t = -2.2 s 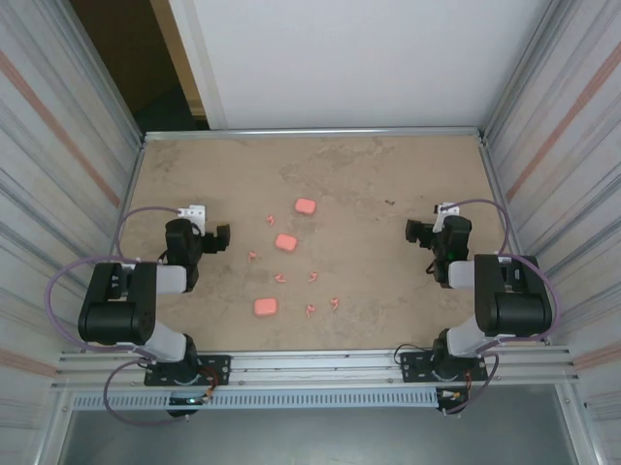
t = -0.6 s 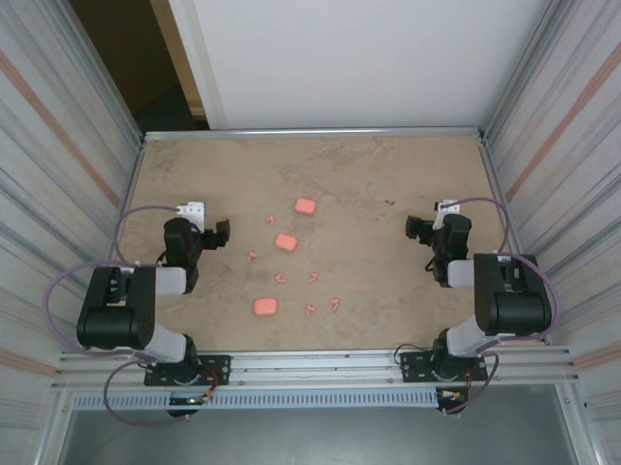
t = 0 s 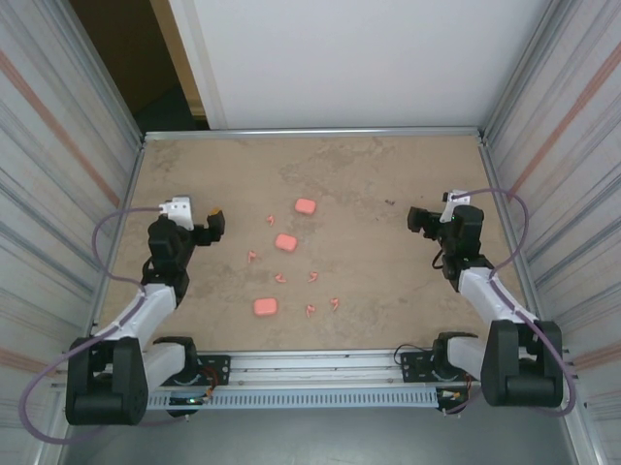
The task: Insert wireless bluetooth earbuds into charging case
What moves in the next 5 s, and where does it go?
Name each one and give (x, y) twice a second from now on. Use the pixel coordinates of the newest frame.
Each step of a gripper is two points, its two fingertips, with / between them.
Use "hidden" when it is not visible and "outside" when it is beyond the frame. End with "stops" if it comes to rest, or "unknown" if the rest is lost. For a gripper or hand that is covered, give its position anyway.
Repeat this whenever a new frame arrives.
robot's left gripper: (181, 210)/(215, 209) (192, 220)/(222, 215) (202, 234)/(227, 224) (204, 239)/(228, 228) (202, 239)/(227, 229) (201, 240)/(227, 230) (200, 241)/(227, 231) (200, 243)/(227, 233) (210, 234)/(234, 227) (250, 213)/(263, 213) (282, 213)/(292, 215)
robot's right gripper: (417, 206)/(450, 211) (395, 207)/(427, 208) (352, 215)/(380, 204) (321, 210)/(338, 188) (311, 214)/(320, 188) (300, 211)/(307, 186) (303, 216)/(308, 196) (304, 212)/(306, 201) (311, 218)/(313, 206) (311, 212)/(314, 197) (308, 214)/(312, 198)

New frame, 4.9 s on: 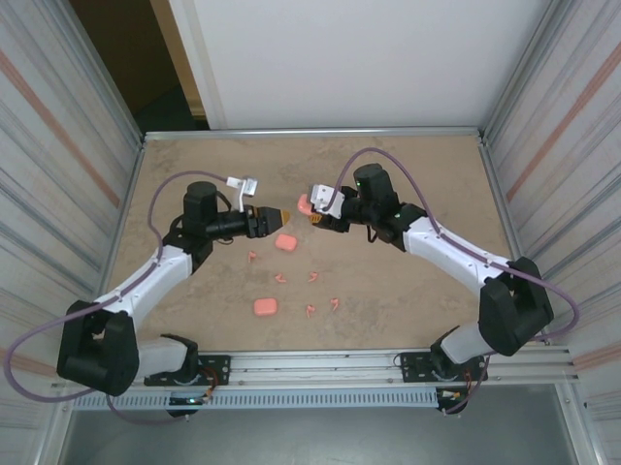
pink charging case: (307, 205) (305, 208) (303, 210) (303, 212) (298, 206) (294, 202) stops
robot's left gripper: (278, 213)/(289, 215) (292, 213)/(301, 214) (299, 213)/(305, 214) (302, 214)/(305, 214) (298, 207)/(301, 208) (284, 201)/(287, 204) (286, 197)/(290, 203) stops
robot's right gripper: (309, 213)/(313, 197) (305, 217)/(308, 201) (304, 219)/(307, 203) (304, 220)/(307, 203) (310, 216)/(321, 185) (325, 215)/(341, 191) (324, 217)/(335, 195) (307, 206)/(317, 182) (301, 204)/(311, 182) (299, 199)/(308, 178) (297, 195)/(307, 174)

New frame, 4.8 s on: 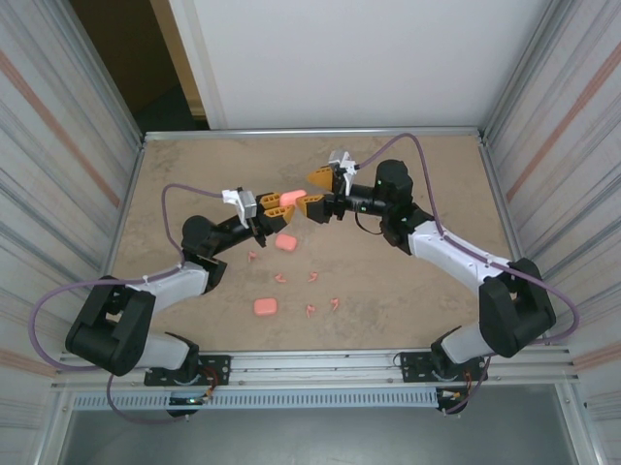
pink charging case: (293, 199) (292, 198) (285, 200) (277, 208) (267, 218) (258, 229) stops
robot's left gripper: (291, 199)/(294, 205) (292, 201)/(295, 207) (286, 201)/(290, 207) (270, 209)/(274, 215) (260, 222)/(264, 229) (254, 232)/(259, 239) stops
robot's right gripper: (298, 197)/(308, 177) (298, 188)/(309, 167) (309, 190)/(322, 169) (320, 211)/(335, 199) (308, 226)/(321, 220) (270, 236)/(278, 232) (250, 240)/(257, 237) (244, 246)/(251, 242) (243, 250)/(250, 246) (245, 254)/(252, 250) (247, 255)/(252, 251)

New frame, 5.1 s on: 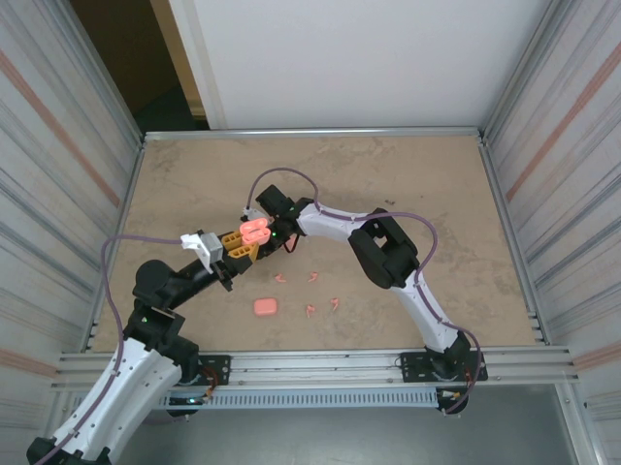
pink charging case: (255, 232) (255, 231) (254, 231) (257, 230) (263, 230) (270, 228) stops
pink earbud: hidden hidden hidden (292, 227) (294, 215) (282, 214) (272, 220) (268, 225) (268, 227) (268, 229) hidden
robot's left gripper: (252, 235)/(256, 242) (252, 235)/(256, 242) (251, 234)/(256, 241) (253, 236)/(259, 241) (261, 233)/(266, 238) (267, 232)/(272, 236) stops
robot's right gripper: (247, 255)/(252, 251) (248, 253)/(251, 251) (257, 253)/(260, 251) (290, 225)/(294, 222) (300, 209)/(304, 206) (282, 212)/(286, 208) (272, 218)/(276, 213) (270, 222)/(274, 218) (268, 228)/(271, 223) (265, 231)/(270, 223) (271, 217)/(282, 201)

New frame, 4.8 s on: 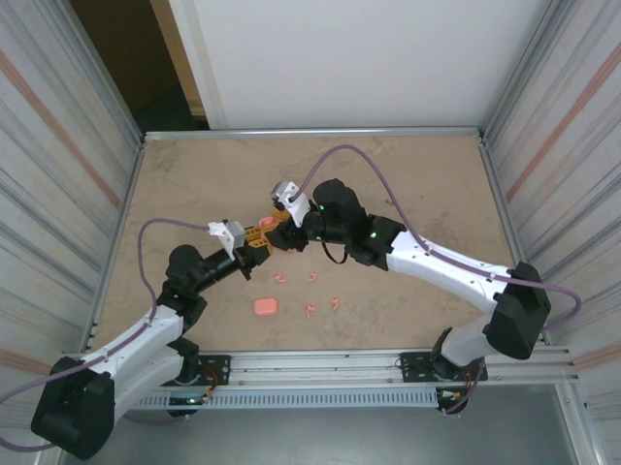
pink charging case: (271, 228) (272, 224) (266, 212) (257, 215) (249, 218) (247, 221) (245, 226) stops
pink earbud: hidden (267, 228) (261, 218) (252, 221) (244, 225) (243, 228) (241, 232) stops
robot's left gripper: (270, 231)/(274, 236) (269, 228)/(273, 233) (263, 216)/(268, 223) (256, 216)/(261, 223) (247, 222)/(252, 229) (246, 225)/(251, 232) (244, 230)/(249, 236) stops
robot's right gripper: (262, 227)/(271, 213) (292, 204)/(308, 188) (308, 205)/(324, 199) (291, 217)/(303, 216) (275, 212)/(287, 212) (265, 212)/(277, 212) (263, 212)/(274, 211) (263, 213)/(272, 212) (265, 214)/(272, 213) (266, 214)/(272, 213) (272, 219)/(277, 219)

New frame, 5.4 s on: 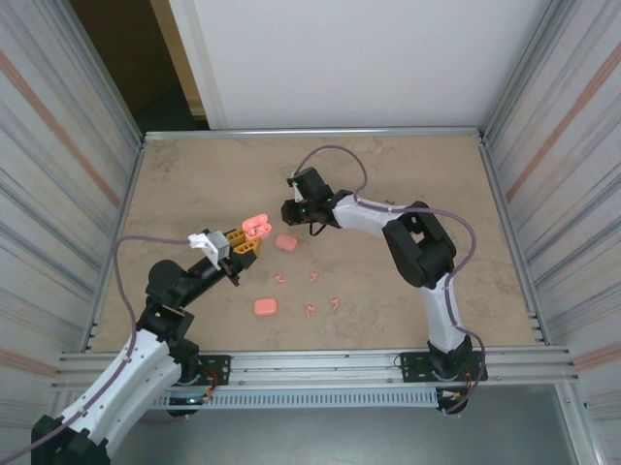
pink charging case: (256, 228) (267, 227) (279, 226) (289, 222) (296, 220) (296, 218) (296, 218) (296, 218) (297, 218) (297, 200) (295, 170)
pink earbud: (251, 232) (262, 230) (273, 228) (283, 223) (290, 220) (290, 218) (291, 218) (291, 218) (292, 218) (291, 201) (290, 171)
pink earbud: hidden hidden (316, 197) (315, 199) (307, 207) (306, 209) (304, 212) (302, 215) (303, 218) (303, 201) (302, 170)
robot's left gripper: (254, 232)/(259, 237) (264, 233)/(269, 237) (276, 230)/(280, 234) (288, 225)/(291, 230) (294, 223)/(297, 227) (295, 220)/(297, 225) (296, 220)/(298, 225) (296, 220)/(298, 225) (297, 219)/(299, 224) (298, 218)/(300, 223) (297, 188)/(300, 194)
robot's right gripper: (284, 211)/(289, 210) (300, 198)/(305, 197) (312, 192)/(317, 190) (312, 197)/(317, 194) (306, 202)/(310, 198) (305, 204)/(309, 200) (303, 205)/(307, 201) (302, 209)/(306, 205) (300, 212)/(309, 201) (319, 195)/(339, 176) (357, 193)/(381, 184)

